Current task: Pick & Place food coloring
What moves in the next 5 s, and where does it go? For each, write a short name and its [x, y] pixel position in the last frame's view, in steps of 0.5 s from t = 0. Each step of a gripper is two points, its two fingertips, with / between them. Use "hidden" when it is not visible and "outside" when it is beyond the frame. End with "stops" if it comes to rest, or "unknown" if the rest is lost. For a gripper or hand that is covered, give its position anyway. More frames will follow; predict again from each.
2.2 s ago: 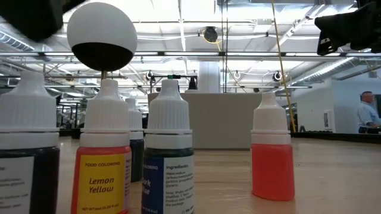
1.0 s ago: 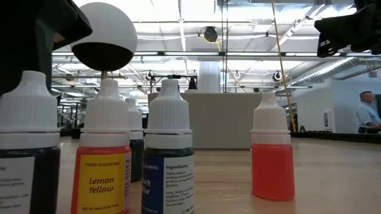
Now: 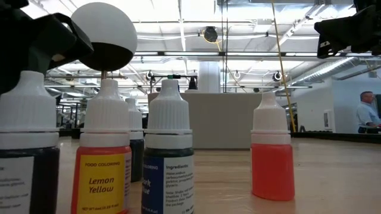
robot's left gripper: [12, 154]/outside [14, 151]/outside outside outside [223, 4]/outside [242, 93]/[243, 92] [253, 114]/[255, 114] [252, 118]/[256, 119] [234, 57]/[236, 48] outside [97, 1]/[97, 1]
robot's right gripper: [316, 26]/[316, 26] [316, 26]/[316, 26] [316, 27]/[316, 27] [316, 28]/[316, 28] [315, 27]/[315, 27] [315, 31]/[315, 31] [316, 34]/[316, 34] [316, 34]/[316, 34] [316, 34]/[316, 34] [316, 39]/[316, 39] [315, 24]/[315, 24]

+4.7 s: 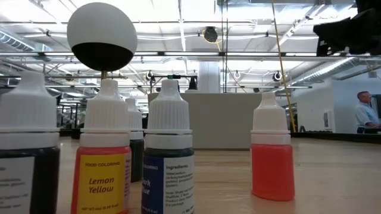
red food coloring bottle: [272, 147] [272, 147] [272, 147] [272, 147] [272, 147] [272, 147] [272, 147] [272, 147] [276, 148] [279, 149] [283, 150]
robot's left gripper: outside [95, 12]/[95, 12] [110, 33]/[110, 33] [109, 37]/[109, 37] [108, 45]/[108, 45] [107, 40]/[107, 40] [107, 40]/[107, 40] [107, 43]/[107, 43] stops
robot's right gripper: [315, 29]/[315, 29] [315, 17]/[315, 17] [307, 25]/[307, 25] outside outside [266, 29]/[234, 50] [267, 53]/[239, 69] [269, 70]/[236, 84] [252, 92]/[227, 101] [249, 102]/[233, 107] [256, 108]/[243, 111]

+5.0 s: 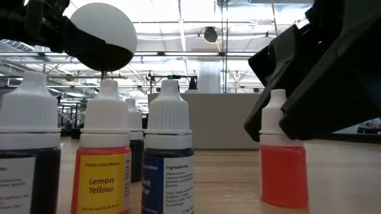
red food coloring bottle: [283, 150] [243, 14] [230, 59] [236, 93] hidden hidden hidden hidden hidden hidden hidden
robot's left gripper: [107, 43]/[107, 43] [107, 43]/[107, 43] [107, 44]/[107, 44] [107, 46]/[106, 46] [107, 42]/[107, 42] [107, 45]/[106, 45] [107, 45]/[106, 45] [108, 37]/[107, 37] [108, 36]/[108, 36] [106, 24]/[106, 24] [92, 34]/[91, 34]
robot's right gripper: [256, 108]/[243, 111] [236, 2]/[232, 7] [229, 48]/[229, 49] [233, 79]/[233, 79] [225, 89]/[225, 90] [225, 103]/[225, 103] [226, 104]/[226, 104] [225, 93]/[225, 94] [288, 20]/[287, 20] [302, 31]/[302, 32] [304, 33]/[304, 33]

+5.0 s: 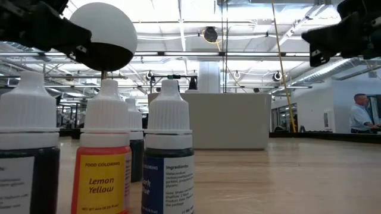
black food coloring bottle: [132, 141] [132, 141] [132, 141] [122, 141] [120, 141] [120, 141] hidden hidden hidden [232, 21] [246, 68]
robot's left gripper: [90, 34]/[89, 34] [43, 62]/[41, 61] [136, 33]/[86, 11] [143, 109]/[68, 103] [145, 129]/[85, 127] [142, 143]/[73, 144] [138, 141]/[94, 142] [139, 59]/[118, 55] outside outside [263, 66]/[264, 65]
robot's right gripper: [304, 32]/[304, 32] [296, 44]/[296, 44] [297, 48]/[297, 48] [297, 49]/[297, 49] [297, 49]/[297, 49] [297, 50]/[297, 50] [297, 50]/[297, 50] [297, 50]/[297, 50] [297, 50]/[297, 50] [296, 50]/[296, 50] [294, 60]/[294, 60]

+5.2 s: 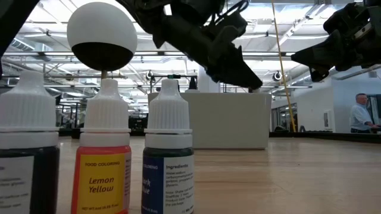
robot's left gripper: [261, 85]/[262, 84] [257, 97]/[257, 96] [259, 103]/[260, 103] [257, 102]/[258, 102] [254, 105]/[255, 106] [252, 107]/[253, 107] [252, 106]/[254, 106] [257, 99]/[262, 98] outside [105, 24]/[105, 24] [117, 37]/[115, 36]
robot's right gripper: [294, 61]/[294, 61] [294, 61]/[294, 61] [294, 61]/[294, 61] [294, 61]/[294, 61] [294, 61]/[294, 61] [294, 61]/[294, 61] [294, 61]/[294, 61] [294, 61]/[294, 61] [294, 61]/[294, 61] [294, 60]/[294, 60] [284, 40]/[284, 40]

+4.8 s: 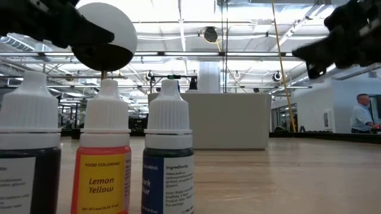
dark blue food coloring bottle: [168, 152] [168, 152] [168, 152] [168, 152] [168, 152] [168, 152] [168, 152] [173, 140] [196, 89] [217, 63] [218, 87]
robot's right gripper: [294, 50]/[294, 50] [240, 5]/[240, 5] [175, 15]/[174, 30] [173, 66]/[167, 86] [169, 74]/[164, 91] [167, 80]/[163, 96] [166, 83]/[161, 97] [166, 96]/[164, 102] outside/[187, 4] [220, 24]/[221, 25] [215, 73]/[216, 73]

